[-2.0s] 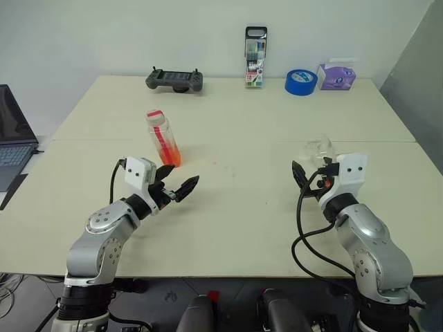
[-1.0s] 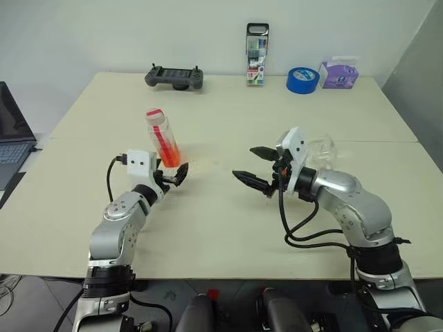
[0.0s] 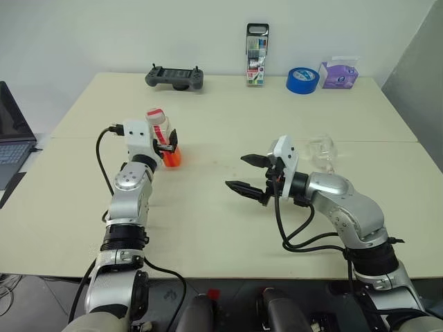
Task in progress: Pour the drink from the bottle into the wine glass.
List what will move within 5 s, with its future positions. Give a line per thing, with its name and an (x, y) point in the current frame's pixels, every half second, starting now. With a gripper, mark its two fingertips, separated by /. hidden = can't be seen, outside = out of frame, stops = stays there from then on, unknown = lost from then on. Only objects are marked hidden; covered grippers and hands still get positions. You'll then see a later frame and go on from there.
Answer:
clear bottle with red strap: (164, 140) (183, 136) (217, 142) (236, 156) (238, 159) (253, 174) (249, 172) (248, 168) (248, 165) (245, 160) (245, 159)
clear bottle cap with red stripe: (155, 114) (175, 112) (210, 115) (235, 129) (238, 133) (255, 147) (252, 145) (250, 142) (250, 141) (248, 135) (248, 134)
left gripper: (145, 129)/(174, 129) (172, 122)/(192, 124) (211, 124)/(226, 134) (238, 138)/(245, 154) (243, 141)/(250, 157) (264, 156)/(268, 175) (260, 154)/(264, 172) (258, 151)/(263, 168) (256, 147)/(262, 163) (252, 142)/(258, 158) (251, 141)/(258, 158)
right gripper: (225, 182)/(240, 158) (224, 155)/(245, 133) (220, 120)/(249, 102) (220, 131)/(247, 117) (223, 137)/(243, 123) (239, 156)/(248, 137) (228, 151)/(246, 129) (236, 141)/(265, 129) (241, 145)/(267, 130) (237, 129)/(262, 120) (236, 128)/(260, 121)

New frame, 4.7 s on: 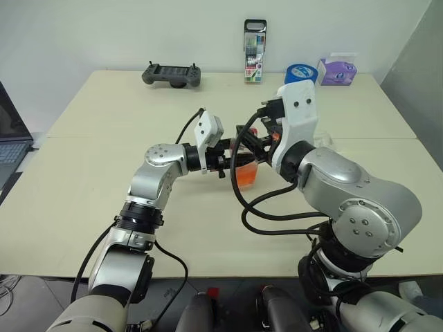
clear bottle with red strap: (244, 159) (245, 159) (248, 162) (260, 171) (255, 164) (255, 161) (256, 160) (262, 161) (267, 165) (264, 165) (262, 164)
clear bottle cap with red stripe: (247, 134) (248, 134) (252, 137) (263, 148) (256, 140) (256, 137) (258, 135) (265, 137) (271, 140) (267, 139) (265, 138)
left gripper: (251, 140)/(258, 157) (251, 142)/(258, 158) (255, 146)/(261, 162) (270, 155)/(274, 172) (265, 148)/(270, 166) (265, 146)/(270, 163) (265, 144)/(270, 161) (271, 145)/(276, 162) (277, 148)/(281, 166) (274, 147)/(278, 165) (272, 146)/(276, 164)
right gripper: (236, 126)/(262, 118) (236, 130)/(259, 123) (240, 138)/(258, 129) (251, 158)/(260, 138) (240, 158)/(256, 130) (242, 141)/(272, 128) (245, 135)/(270, 127) (251, 138)/(266, 128) (253, 148)/(262, 129) (246, 146)/(261, 122) (241, 142)/(262, 117)

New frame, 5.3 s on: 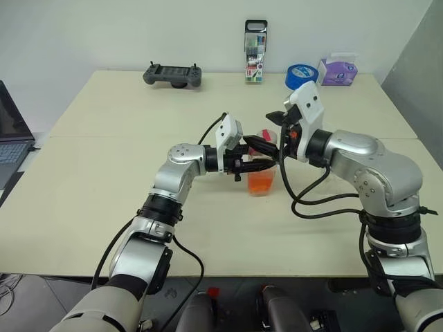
clear bottle with red strap: (263, 164) (264, 162) (264, 163) (264, 163) (264, 162) (264, 162) (264, 162) (264, 162) (262, 160) (260, 158) (218, 136)
clear bottle cap with red stripe: (267, 138) (268, 136) (267, 137) (267, 137) (268, 138) (268, 137) (268, 138) (279, 108) (330, 130) (391, 215) (390, 216)
left gripper: (272, 146)/(276, 163) (274, 144)/(278, 160) (273, 145)/(278, 163) (273, 145)/(278, 163) (274, 146)/(278, 163) (274, 145)/(278, 163) (273, 145)/(278, 163) (273, 145)/(278, 162) (272, 143)/(277, 160) (269, 140)/(274, 157) (217, 120)/(231, 131)
right gripper: (243, 137)/(266, 116) (248, 137)/(271, 114) (255, 145)/(278, 123) (252, 143)/(273, 120) (248, 139)/(272, 119) (249, 139)/(272, 119) (251, 140)/(267, 126) (260, 110)/(276, 96) (316, 127)/(336, 121) (377, 207)/(403, 207) (345, 131)/(381, 127)

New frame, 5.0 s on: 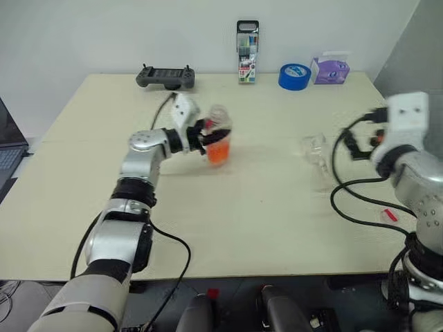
clear bottle with red strap: (218, 136) (155, 135) (149, 136) (145, 136) (141, 137) (149, 134) (136, 138) stops
clear bottle cap with red stripe: (390, 216) (397, 221) (396, 221) (395, 220) (394, 219) hidden (389, 216) stops
clear wine glass: (318, 159) (326, 160) (325, 160) (324, 160) (321, 160) (329, 162) (317, 159) (320, 159) (314, 154) (271, 136) (244, 120)
left gripper: (217, 120)/(231, 131) (147, 120)/(166, 124) (138, 122)/(160, 126) (131, 126)/(157, 129) (127, 136)/(155, 142) (125, 98)/(148, 119) (202, 136)/(211, 162) (230, 146)/(242, 173) (218, 148)/(231, 173) (159, 151)/(177, 170) (136, 153)/(158, 168)
right gripper: (345, 131)/(381, 127) (206, 162)/(228, 142) (208, 157)/(231, 140) (217, 152)/(240, 137) (233, 147)/(255, 133) (282, 142)/(308, 133) (323, 150)/(350, 145) (318, 163)/(338, 150) (312, 159)/(322, 151) (265, 145)/(275, 141) (239, 132)/(248, 130)

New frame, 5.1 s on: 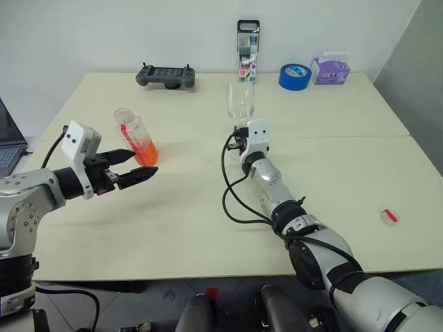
clear wine glass: (241, 118) (232, 129) (236, 140) (238, 144) (234, 144) (229, 143) (230, 145) (230, 149) (226, 151) (228, 151) (230, 151)
left gripper: (136, 153)/(159, 168) (147, 147)/(168, 163) (156, 144)/(175, 160) (162, 143)/(180, 161) (162, 146)/(180, 163) (163, 148)/(181, 165) (163, 150)/(182, 167) (161, 145)/(180, 162) (159, 146)/(178, 163) (145, 155)/(166, 168) (127, 158)/(152, 166)
right gripper: (236, 129)/(245, 127) (229, 141)/(238, 138) (232, 150)/(242, 148) (233, 155)/(243, 153) (228, 154)/(239, 152) (224, 153)/(234, 151) (223, 153)/(235, 151) (220, 159)/(238, 153) (220, 173)/(241, 164) (238, 183)/(260, 169) (256, 177)/(279, 156)

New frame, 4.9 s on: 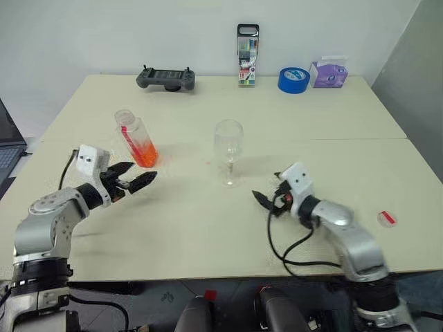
clear bottle with red strap: (136, 139) (142, 137) (143, 136) (145, 134) (153, 126) (198, 98) (210, 101) (205, 97) (205, 90) stops
clear wine glass: (229, 151) (234, 151) (235, 149) (236, 149) (241, 149) (236, 149) stops
left gripper: (134, 163)/(157, 172) (108, 141)/(139, 146) (125, 132)/(155, 136) (131, 125)/(160, 126) (144, 113)/(165, 115) (195, 86)/(214, 96) (227, 89)/(228, 109) (225, 89)/(219, 108) (226, 82)/(218, 101) stops
right gripper: (252, 191)/(275, 174) (265, 131)/(287, 100) (248, 112)/(269, 84) (249, 111)/(271, 84) (266, 96)/(294, 75) (264, 145)/(293, 128) (262, 168)/(293, 149) (265, 167)/(296, 149) (265, 167)/(296, 147) stops

